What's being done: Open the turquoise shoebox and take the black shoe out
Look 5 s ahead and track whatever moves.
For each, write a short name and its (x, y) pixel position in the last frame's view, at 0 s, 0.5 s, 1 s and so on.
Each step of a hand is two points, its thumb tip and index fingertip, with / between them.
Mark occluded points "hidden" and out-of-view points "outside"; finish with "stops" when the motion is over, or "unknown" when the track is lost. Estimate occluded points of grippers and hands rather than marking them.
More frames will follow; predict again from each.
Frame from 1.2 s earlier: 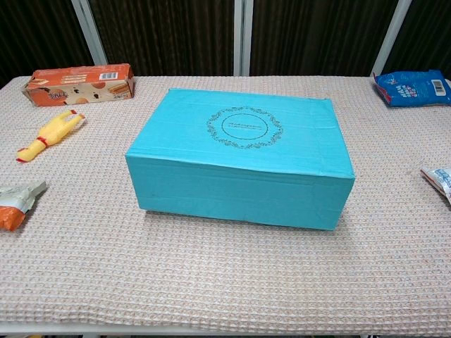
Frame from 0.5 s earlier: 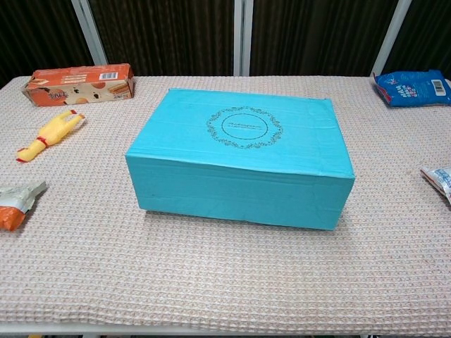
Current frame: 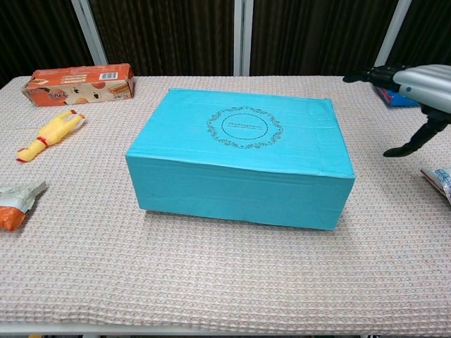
turquoise shoebox: (241, 158) (241, 158) (231, 154) (224, 138) (230, 118) (236, 119) (237, 128) (240, 138) (242, 138) (248, 140) (248, 140)
black shoe: hidden hidden hidden hidden (226, 137) (226, 135) (228, 134) (230, 134) (230, 134) (235, 135) (269, 59)
right robot hand: (384, 154)/(343, 80) (344, 158)/(305, 82) (336, 145)/(299, 86) (326, 114)/(304, 74) (310, 71)/(311, 50) (302, 36)/(312, 32) (296, 8)/(307, 5) (272, 63)/(276, 19) (240, 148)/(194, 99) (238, 151)/(193, 117) (276, 55)/(246, 39)

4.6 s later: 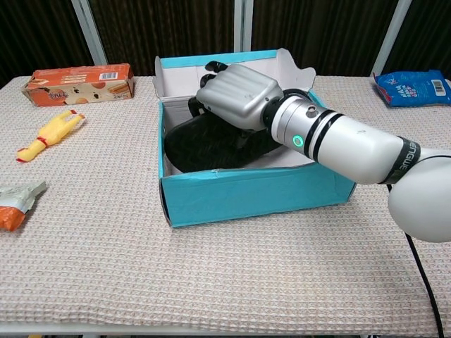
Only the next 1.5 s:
black shoe: (236, 132) (277, 41) (398, 64) (405, 101)
right robot hand: (237, 147)/(195, 116) (286, 32)/(259, 19) (389, 58)/(386, 25) (384, 98)/(384, 66)

